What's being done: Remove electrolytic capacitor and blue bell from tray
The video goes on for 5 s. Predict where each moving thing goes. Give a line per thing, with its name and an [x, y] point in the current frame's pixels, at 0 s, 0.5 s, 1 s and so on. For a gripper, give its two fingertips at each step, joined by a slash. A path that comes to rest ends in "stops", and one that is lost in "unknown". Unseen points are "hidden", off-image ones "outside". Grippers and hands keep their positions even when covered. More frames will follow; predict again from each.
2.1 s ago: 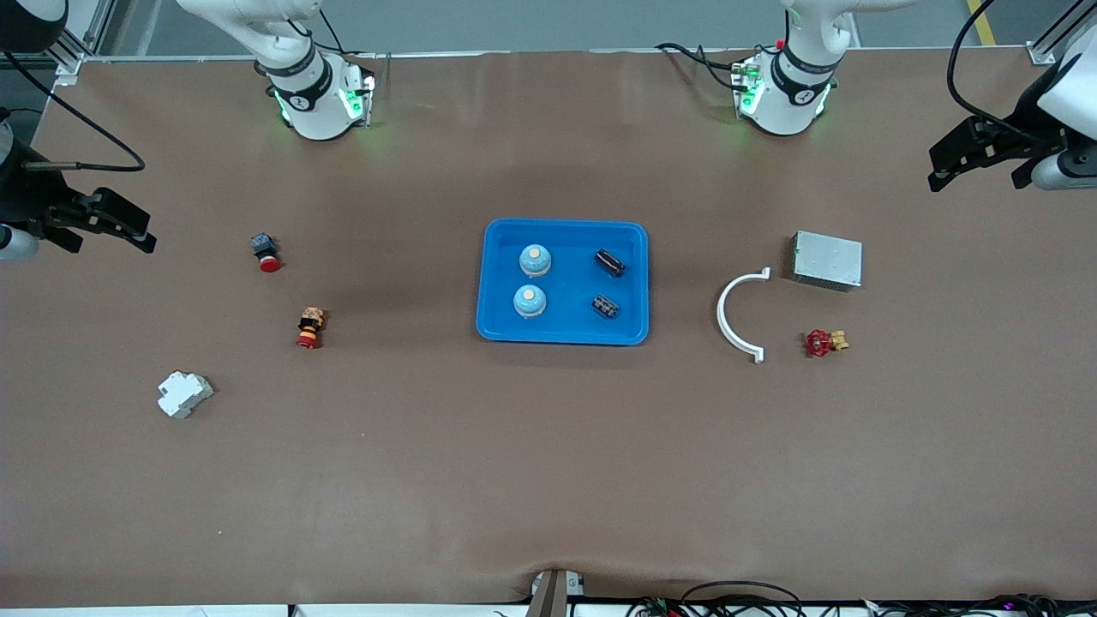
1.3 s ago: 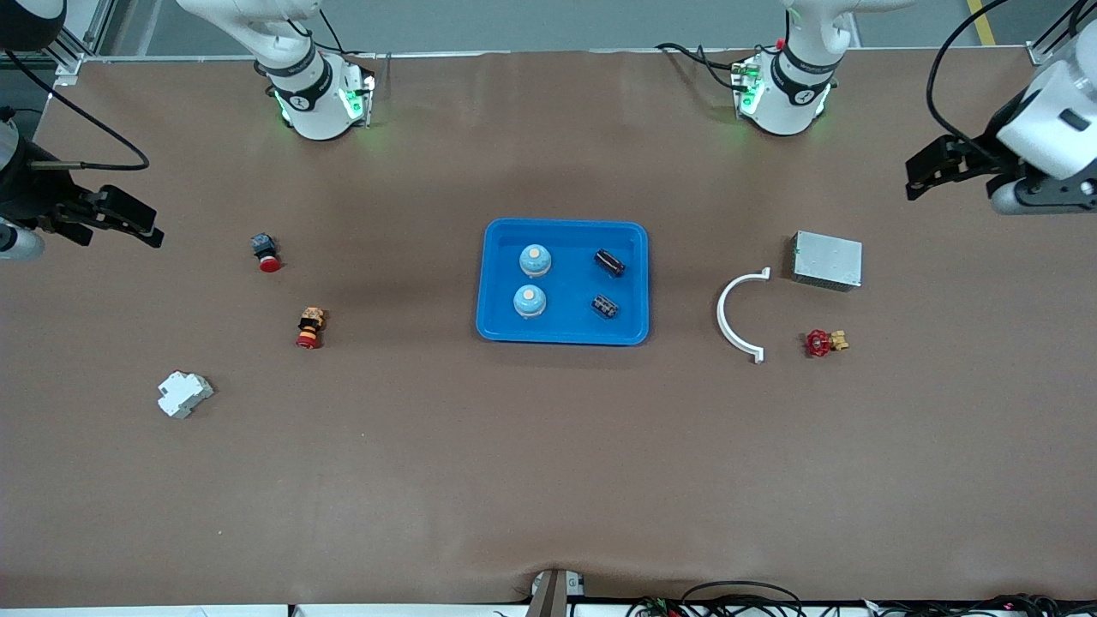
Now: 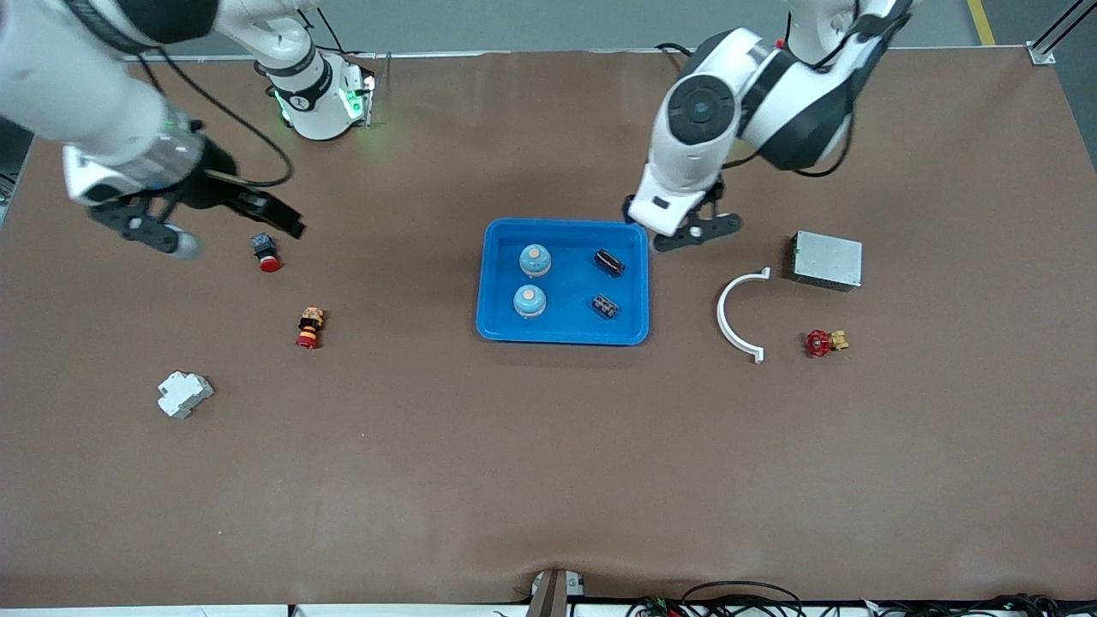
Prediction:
blue bell: [530, 302] [530, 302] [530, 302] [530, 302] [530, 302] [530, 302] [530, 302] [530, 302] [505, 302] [449, 312] [322, 326]
dark brown electrolytic capacitor: [609, 262] [609, 262] [609, 262] [609, 262] [607, 269] [629, 281] [706, 290] [799, 303] [877, 311] [907, 324] [895, 338]
robot's left gripper: [642, 221]/[692, 207] [594, 239]/[634, 216] [589, 251]/[617, 230] [597, 269]/[618, 250] [604, 275]/[613, 266] [635, 289]/[644, 279] [713, 295]/[725, 286] [801, 306]/[815, 299] [892, 313]/[908, 308] [900, 331]/[916, 328] [887, 345]/[901, 342]
robot's right gripper: [253, 212]/[303, 232] [391, 222]/[432, 247] [469, 245]/[505, 272] [494, 263]/[526, 292] [505, 283]/[536, 312] [509, 285]/[539, 314] [517, 286]/[545, 313] [523, 294]/[544, 313] [515, 283]/[538, 302] [434, 301]/[464, 318] [309, 318]/[345, 327]

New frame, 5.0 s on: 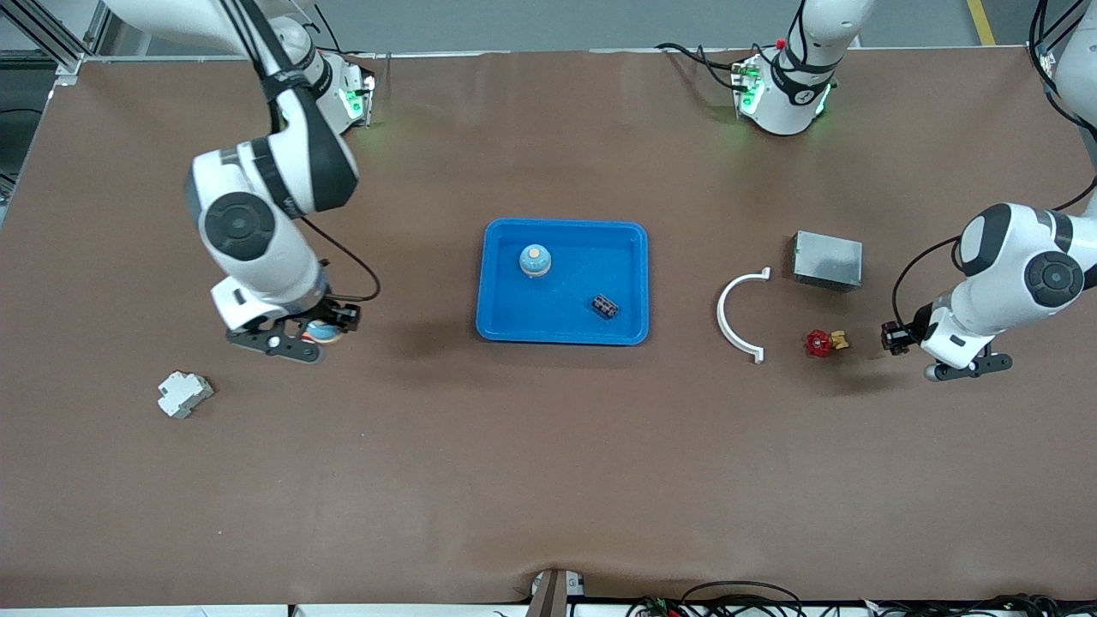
blue bell: [322, 326] [254, 333] [236, 338] [238, 340] [246, 343] [251, 343] [254, 343] stops
dark brown electrolytic capacitor: [895, 338] [878, 355] stops
robot's left gripper: [887, 345]/[901, 342] [873, 360]/[902, 355] [859, 356]/[904, 349] [812, 345]/[856, 332] [698, 323]/[742, 304] [619, 320]/[658, 296] [591, 314]/[621, 292] [596, 311]/[617, 296] [609, 316]/[622, 307] [694, 303]/[710, 294] [770, 300]/[785, 291]
robot's right gripper: [309, 318]/[345, 327] [240, 328]/[276, 331] [216, 336]/[250, 336] [222, 338]/[254, 338] [234, 340]/[264, 340] [238, 341]/[268, 342] [243, 342]/[272, 342] [244, 343]/[273, 344] [243, 342]/[284, 343] [244, 325]/[291, 328] [318, 309]/[362, 324]

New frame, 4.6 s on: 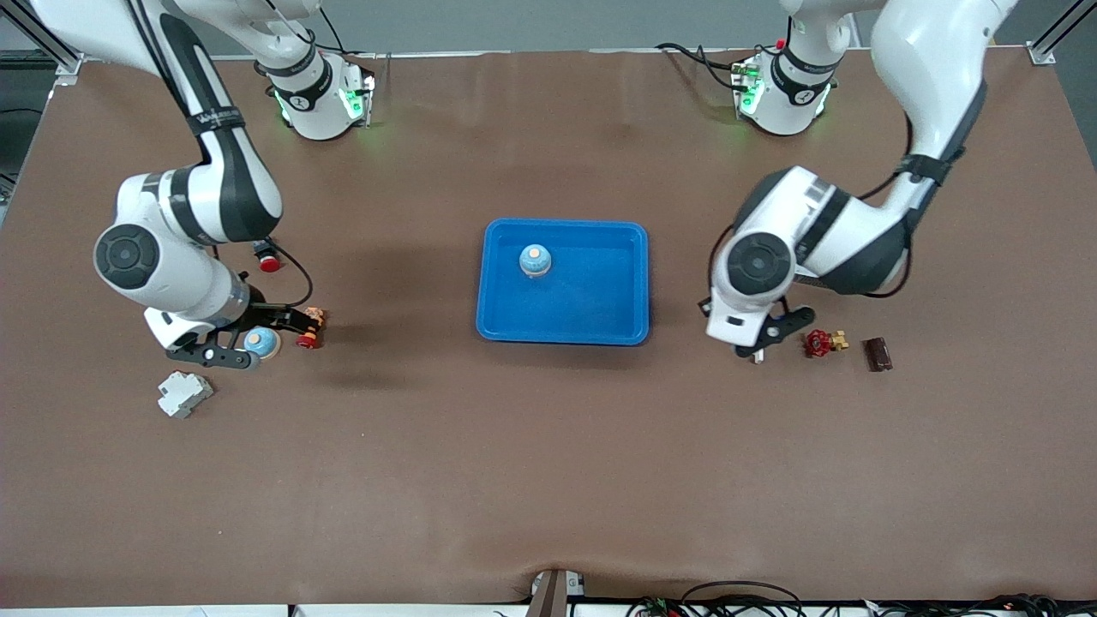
blue bell: [535, 260] [535, 260] [535, 260] [535, 260] [535, 260] [535, 260] [535, 260] [535, 260] [525, 271] [467, 303] [359, 344]
robot's left gripper: [728, 300]/[744, 291] [773, 303]/[788, 294] [779, 318]/[793, 310] [775, 324]/[794, 313] [756, 332]/[796, 308] [745, 329]/[784, 300] [748, 326]/[793, 296] [782, 326]/[838, 301] [818, 332]/[881, 314] [852, 323]/[919, 310] [925, 258]/[995, 247]
robot's right gripper: [255, 323]/[303, 329] [352, 301]/[395, 319] [445, 266]/[484, 288] [492, 244]/[529, 267] [514, 237]/[549, 258] [519, 250]/[552, 272] [520, 256]/[553, 278] [528, 258]/[553, 274] [526, 267]/[550, 283] [461, 298]/[490, 313] [344, 342]/[377, 351]

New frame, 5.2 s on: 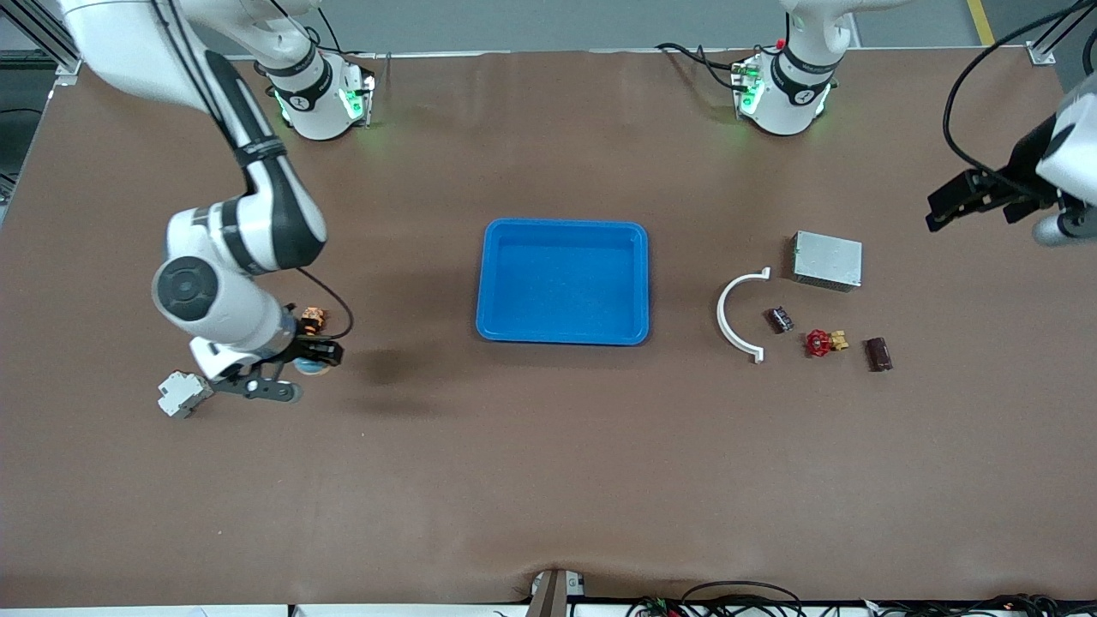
blue bell: [310, 360] [287, 372] [265, 384] [242, 396] stops
robot's left gripper: [931, 226]/[1002, 218] [918, 197]/[990, 192] [919, 195]/[991, 190] [928, 185]/[1002, 180] [934, 184]/[1009, 179] [932, 178]/[1007, 173] stops
robot's right gripper: [299, 355]/[333, 360] [227, 370]/[262, 370] [221, 393]/[254, 391] [230, 396]/[261, 394] [231, 400]/[262, 397] [229, 401]/[261, 399] [227, 403]/[258, 400] [227, 403]/[259, 400] [219, 403]/[263, 400] [218, 405]/[263, 402] [195, 383]/[244, 379]

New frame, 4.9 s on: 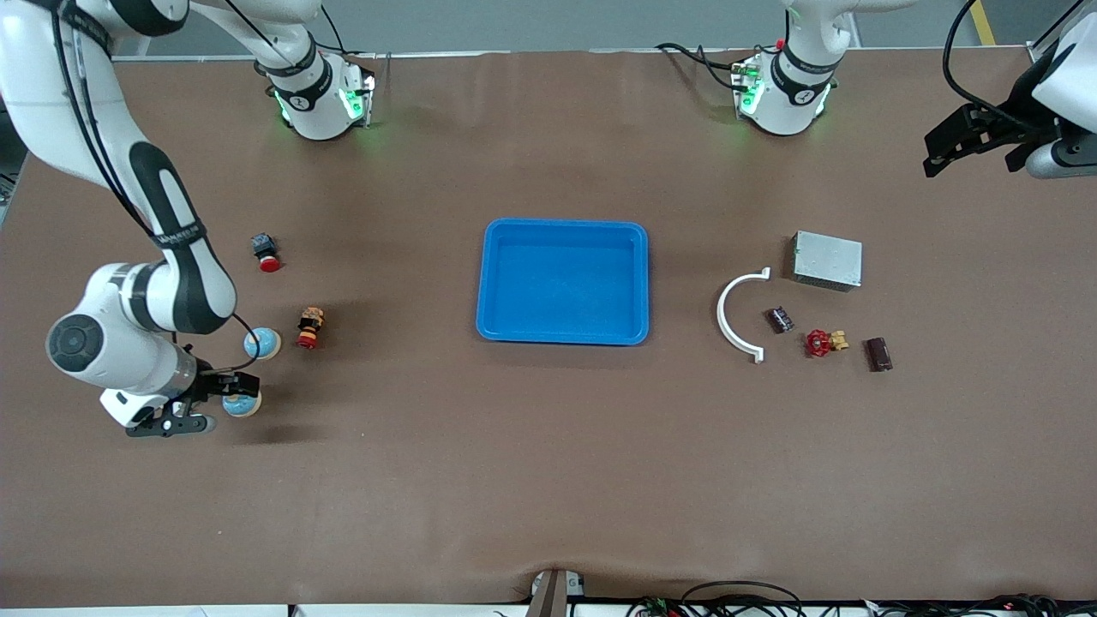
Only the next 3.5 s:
robot's right gripper: [206, 395]/[253, 391] [173, 351]/[226, 350] [173, 311]/[228, 312] [159, 275]/[220, 278] [125, 268]/[190, 271] [106, 266]/[173, 270] [100, 267]/[169, 270] [97, 249]/[168, 252]

